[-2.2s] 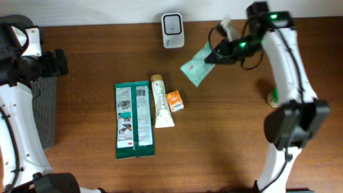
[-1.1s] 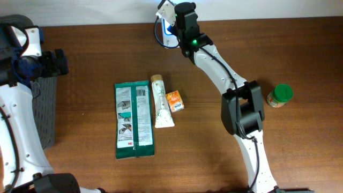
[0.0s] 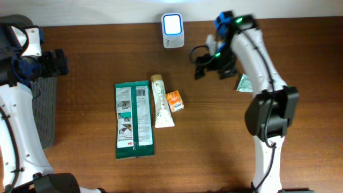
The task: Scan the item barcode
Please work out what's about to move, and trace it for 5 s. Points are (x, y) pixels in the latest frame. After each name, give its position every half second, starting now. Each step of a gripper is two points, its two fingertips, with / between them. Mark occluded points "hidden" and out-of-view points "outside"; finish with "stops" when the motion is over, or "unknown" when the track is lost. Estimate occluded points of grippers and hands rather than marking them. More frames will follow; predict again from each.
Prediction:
small orange pack: (175, 101) (178, 103) (198, 73) hidden hidden hidden (266, 72) stops
right gripper: (197, 78)/(223, 78) (180, 105)/(185, 102) (198, 79)/(200, 76) (192, 39)/(194, 37) (179, 19)/(184, 17) (210, 42)/(216, 41) (259, 70)/(265, 71) (216, 77)/(229, 77) (168, 91)/(183, 89) (155, 98)/(168, 97) (156, 109)/(171, 106)

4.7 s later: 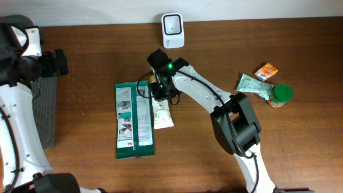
white tube with gold cap: (160, 103) (166, 103) (173, 88) (176, 88) (178, 91) (182, 89) (183, 88) (177, 91) (177, 94) (183, 93) (188, 89)
right gripper: (154, 99)/(168, 98) (157, 114)/(172, 110) (172, 93)/(180, 87) (178, 92)/(184, 85) (182, 96)/(188, 88) (188, 95)/(192, 88) (189, 99)/(194, 90) (185, 101)/(189, 92) (186, 103)/(192, 95) (175, 92)/(187, 87) (195, 76)/(209, 74)

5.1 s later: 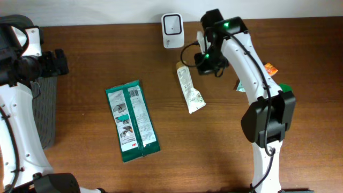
white tube with gold cap: (190, 88) (193, 86) (190, 87) (184, 90) (183, 90) (181, 92) (198, 75) (188, 27) (183, 22) (184, 13) (229, 73)
right gripper: (200, 73)/(215, 71) (192, 95)/(206, 89) (187, 97)/(197, 89) (184, 94)/(190, 84) (180, 93)/(185, 84) (177, 95)/(182, 88) (194, 83)/(196, 79) (185, 34)/(189, 31) (182, 26)/(187, 23) (185, 22)/(189, 19) (227, 78)/(231, 71)

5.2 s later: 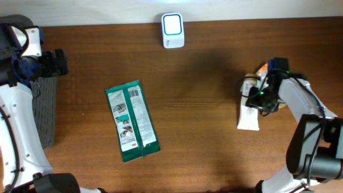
large green 3M packet: (132, 121) (132, 121) (132, 121) (124, 123) (120, 124) (120, 124) (122, 123) (132, 118) (147, 113) (147, 112) (161, 97)
left gripper: (61, 51)/(64, 72) (61, 51)/(64, 72) (61, 51)/(64, 72) (61, 51)/(64, 72) (61, 51)/(64, 72) (70, 61)/(74, 80) (111, 101)/(114, 113) (122, 106)/(125, 117) (134, 102)/(136, 114) (134, 102)/(136, 114) (121, 94)/(125, 107)
right gripper: (246, 105)/(250, 96) (185, 86)/(193, 87) (139, 114)/(143, 101) (140, 117)/(139, 103) (144, 115)/(142, 101) (150, 109)/(149, 95) (153, 103)/(153, 89) (155, 104)/(157, 91) (151, 110)/(156, 101) (151, 108)/(155, 101) (166, 97)/(169, 92)

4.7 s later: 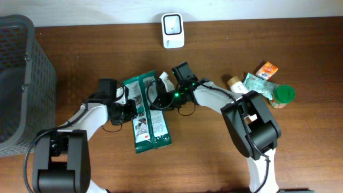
large green 3M packet: (147, 112) (169, 88) (194, 6) (196, 33) (200, 31) (251, 93) (237, 98) stops
left gripper: (133, 102)/(136, 115) (113, 89)/(118, 102) (108, 88)/(114, 102) (108, 88)/(114, 102) (108, 88)/(114, 102) (108, 88)/(114, 102) (108, 88)/(114, 102) (108, 88)/(114, 102) (108, 88)/(114, 102) (88, 102)/(111, 102) (79, 116)/(112, 113)
right gripper: (151, 107)/(155, 101) (176, 90)/(178, 87) (198, 19)/(202, 18) (193, 29)/(196, 28) (204, 39)/(207, 36) (254, 87)/(256, 86) (245, 92)/(254, 97) (232, 112)/(254, 105) (223, 125)/(254, 111) stops

